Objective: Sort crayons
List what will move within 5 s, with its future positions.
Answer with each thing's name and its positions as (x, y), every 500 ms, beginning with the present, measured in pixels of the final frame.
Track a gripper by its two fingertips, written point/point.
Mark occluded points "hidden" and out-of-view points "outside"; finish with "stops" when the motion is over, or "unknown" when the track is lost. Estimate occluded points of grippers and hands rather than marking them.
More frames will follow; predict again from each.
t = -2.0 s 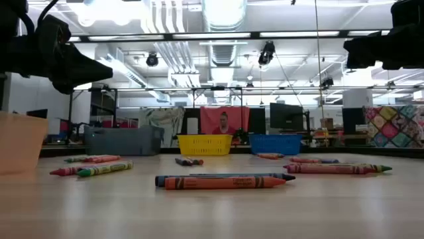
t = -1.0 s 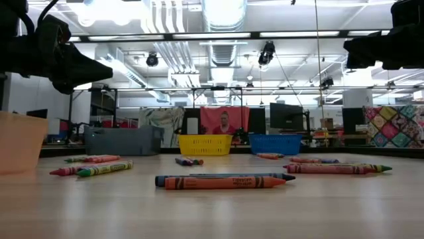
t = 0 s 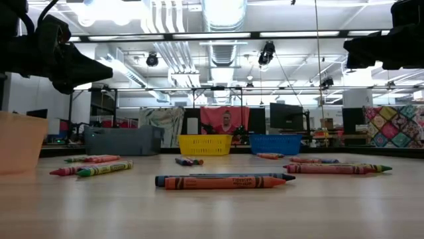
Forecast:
robot's left gripper: (112, 75)/(112, 72) (112, 75)/(112, 72) (112, 75)/(112, 72) (112, 71)/(112, 67) (111, 40)/(111, 34) (124, 50)/(124, 43) (112, 77)/(115, 74) (76, 102)/(80, 101) (75, 111)/(79, 111) (79, 124)/(82, 124) (84, 139)/(87, 139)
robot's right gripper: (350, 58)/(345, 59) (350, 58)/(345, 59) (350, 58)/(345, 59) (350, 56)/(345, 57) (338, 60)/(335, 65) (323, 46)/(322, 51) (318, 50)/(317, 55) (317, 59)/(316, 64) (317, 59)/(316, 64) (318, 64)/(318, 69) (318, 65)/(318, 69)

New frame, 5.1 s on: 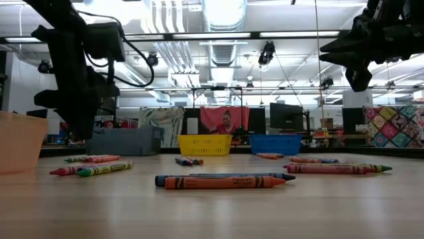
green crayon: (81, 159) (81, 159) (81, 159) (81, 159) (76, 155) (102, 129) (160, 89) (195, 91) (205, 107) (205, 117) (205, 120)
robot's left gripper: (85, 139)/(88, 139) (85, 147)/(92, 147) (80, 156)/(88, 157) (80, 160)/(85, 161) (85, 159)/(85, 159) (115, 125)/(115, 125) (172, 81)/(172, 81) (208, 88)/(208, 88) (210, 107)/(210, 107) (214, 119)/(214, 119) (210, 121)/(210, 121)

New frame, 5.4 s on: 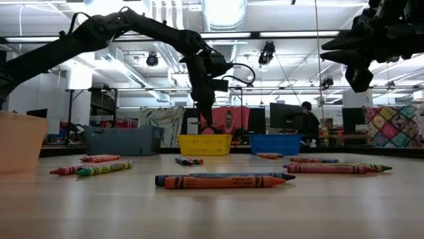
green crayon: (205, 123) (205, 123) (205, 123) (205, 124) (207, 125) (208, 127) (201, 134) (201, 137) (202, 141) (203, 146) hidden
robot's left gripper: (209, 121)/(209, 121) (209, 121)/(209, 121) (210, 121)/(210, 121) (210, 122)/(210, 122) (213, 123)/(213, 123) (213, 124)/(213, 124) (209, 131)/(209, 131) (212, 133)/(212, 133) (211, 139)/(211, 139) (210, 140)/(210, 140) (208, 145)/(208, 145)
robot's right gripper: (319, 63)/(319, 68) (315, 63)/(315, 67) (306, 59)/(306, 62) (304, 70)/(305, 73) (300, 61)/(300, 63) (286, 59)/(286, 61) (277, 62)/(278, 64) stops

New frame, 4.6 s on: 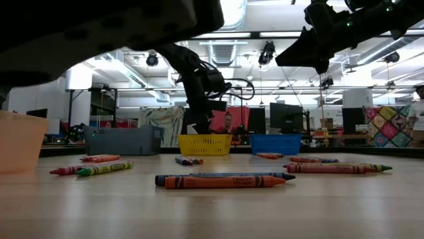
robot's left gripper: (208, 142)/(208, 142) (208, 145)/(208, 145) (210, 144)/(210, 144) (210, 144)/(210, 145) (214, 114)/(214, 114) (211, 63)/(212, 63) (199, 17)/(199, 15) (181, 11)/(181, 9) (180, 9)/(180, 7) (179, 14)/(180, 12) (179, 14)/(180, 12)
robot's right gripper: (276, 63)/(277, 65) (276, 63)/(277, 65) (276, 63)/(277, 65) (276, 63)/(277, 65) (276, 62)/(277, 65) (270, 69)/(272, 72) (267, 80)/(270, 83) (306, 116)/(309, 117) (381, 114)/(383, 115) outside outside

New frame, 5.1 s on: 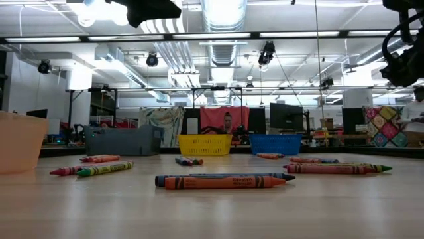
dark crayon: hidden hidden hidden hidden hidden hidden hidden (268, 80) (270, 104) (273, 129) (277, 132)
robot's left gripper: (179, 14)/(180, 12) (179, 15)/(179, 13) (179, 13)/(180, 12) (180, 12)/(180, 10) (179, 14)/(180, 13) (179, 15)/(180, 14) (180, 16)/(181, 15) (182, 18)/(182, 17) (175, 28)/(176, 28) (171, 44)/(173, 43) (169, 42)/(171, 42)
robot's right gripper: outside outside outside outside outside outside (311, 67)/(311, 67) (267, 69)/(267, 69) (266, 102)/(266, 102) (267, 127)/(267, 127) (271, 129)/(271, 129)

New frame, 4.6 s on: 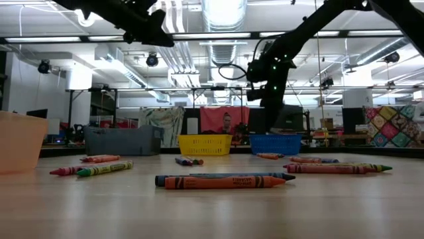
robot's left gripper: (171, 45)/(173, 44) (167, 40)/(168, 40) (170, 32)/(171, 31) (172, 37)/(173, 37) (172, 37)/(173, 37) (173, 37)/(174, 37) (173, 37)/(174, 37) (172, 37)/(173, 37) (173, 37)/(174, 37) (173, 37)/(174, 37) (170, 47)/(171, 46)
robot's right gripper: (269, 130)/(269, 130) (273, 129)/(273, 129) (268, 128)/(268, 128) (269, 130)/(269, 130) (269, 135)/(269, 135) (263, 136)/(263, 135) (267, 140)/(267, 140) (267, 140)/(267, 140) (268, 141)/(268, 141) (267, 141)/(268, 140) (260, 105)/(261, 105)

